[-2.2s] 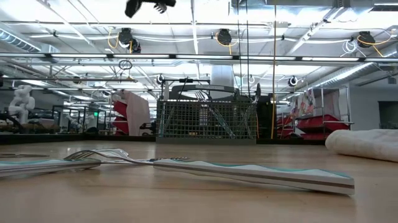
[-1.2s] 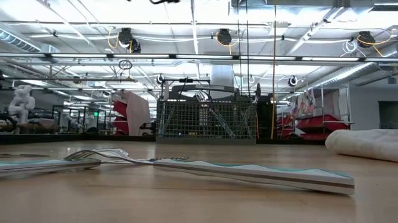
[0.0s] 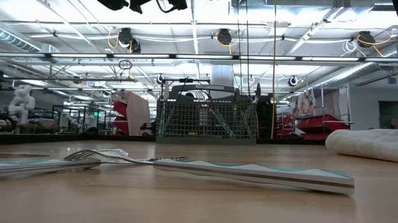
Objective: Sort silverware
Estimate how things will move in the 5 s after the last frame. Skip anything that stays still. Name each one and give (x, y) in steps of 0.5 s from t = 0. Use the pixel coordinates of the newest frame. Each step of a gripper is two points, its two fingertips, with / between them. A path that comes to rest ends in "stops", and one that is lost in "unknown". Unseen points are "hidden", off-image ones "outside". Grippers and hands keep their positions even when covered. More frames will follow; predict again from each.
fork with white and teal handle: hidden hidden (198, 3) (215, 25) (232, 57) (236, 76) (233, 90) (226, 102) (221, 111) stops
robot's left gripper: outside outside (183, 12)/outside (173, 34)/(173, 23) (166, 55)/(169, 45) (162, 58)/(165, 49) (160, 63)/(163, 54) (159, 65)/(162, 57) (145, 57)/(146, 46) (87, 17)/(84, 0) (75, 5)/outside
robot's right gripper: outside outside outside (222, 22)/(222, 22) (235, 50)/(235, 50) (240, 70)/(240, 70) (236, 94)/(236, 94) (232, 90)/(231, 91) (235, 37)/(236, 41) (247, 13)/(247, 20) outside

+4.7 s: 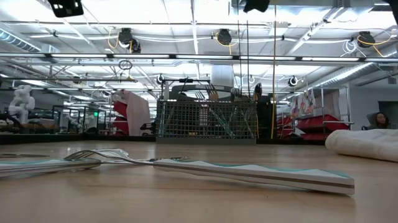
fork with white and teal handle: (209, 170) (209, 170) (209, 170) (209, 170) (209, 170) (208, 160) (204, 112) (201, 64) (209, 33) (225, 29) (210, 38)
robot's left gripper: (71, 11)/outside outside outside outside outside outside outside outside outside outside outside
robot's right gripper: (246, 2)/(244, 11) outside outside/(209, 1) (151, 101)/(166, 110) (138, 113)/(157, 119) (145, 181)/(171, 174) (167, 198)/(169, 198) (147, 89)/(147, 89) (202, 24)/(202, 24) (212, 25)/(212, 25) (205, 34)/(205, 34)

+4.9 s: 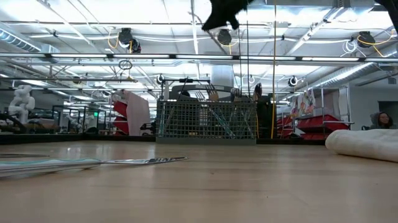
fork with white and teal handle: (209, 33) (213, 58) (218, 77) (221, 92) (215, 115) stops
robot's left gripper: outside outside outside outside outside (87, 44)/(84, 30) (14, 64)/outside outside outside outside outside
robot's right gripper: (203, 28)/(203, 28) (215, 48)/(215, 48) (215, 70)/(215, 70) (217, 76)/(217, 77) (215, 70)/(218, 74) (231, 24)/(232, 31) (228, 22)/(230, 31) (226, 20)/(227, 29) (226, 20)/(227, 29) stops

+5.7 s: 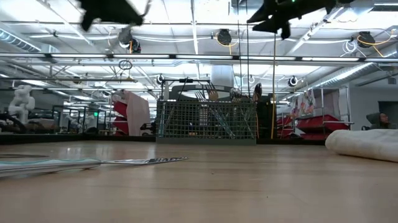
spoon with white and teal handle: (136, 20) (182, 30) (214, 46) (238, 62) (242, 85) (243, 113) stops
robot's left gripper: (140, 24)/(140, 24) (185, 20)/(185, 19) (222, 34)/(223, 34) (244, 47)/(245, 47) (247, 69)/(247, 69) (246, 72)/(251, 71) (248, 47)/(252, 44) outside outside outside outside
robot's right gripper: (245, 21)/(250, 28) (257, 26)/(263, 30) (257, 26)/(263, 30) (263, 17)/(268, 22) (270, 7)/(276, 12) (270, 6)/(275, 11) (269, 3)/(273, 9) (258, 9)/(257, 19) outside/(193, 12) (135, 1)/(126, 15) (71, 67)/(64, 70)

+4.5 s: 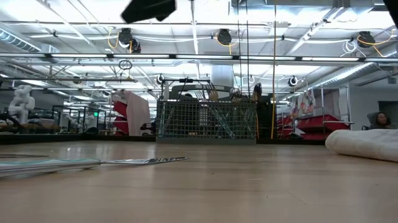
knife with white and teal handle: (84, 164) (84, 164) (84, 164) (97, 156) (131, 135) (165, 101) (191, 60) (189, 68) (186, 77) (180, 93) (175, 105)
robot's right gripper: (135, 1)/(126, 15) (71, 67)/(64, 70) (66, 138)/(56, 131) (106, 216)/(101, 209) (116, 175)/(116, 175) (168, 93)/(168, 93) (199, 57)/(199, 57) (190, 59)/(190, 59) (185, 81)/(185, 81) (184, 83)/(182, 82) (184, 71)/(178, 64)

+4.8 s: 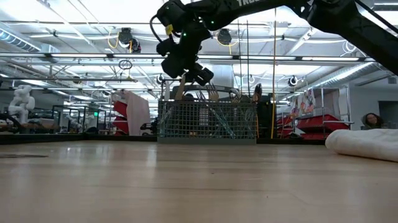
robot's left gripper: outside outside (49, 27)/(46, 18) outside outside outside outside outside outside outside outside
robot's right gripper: (185, 82)/(178, 77) (191, 33)/(189, 25) outside outside outside outside outside outside outside stops

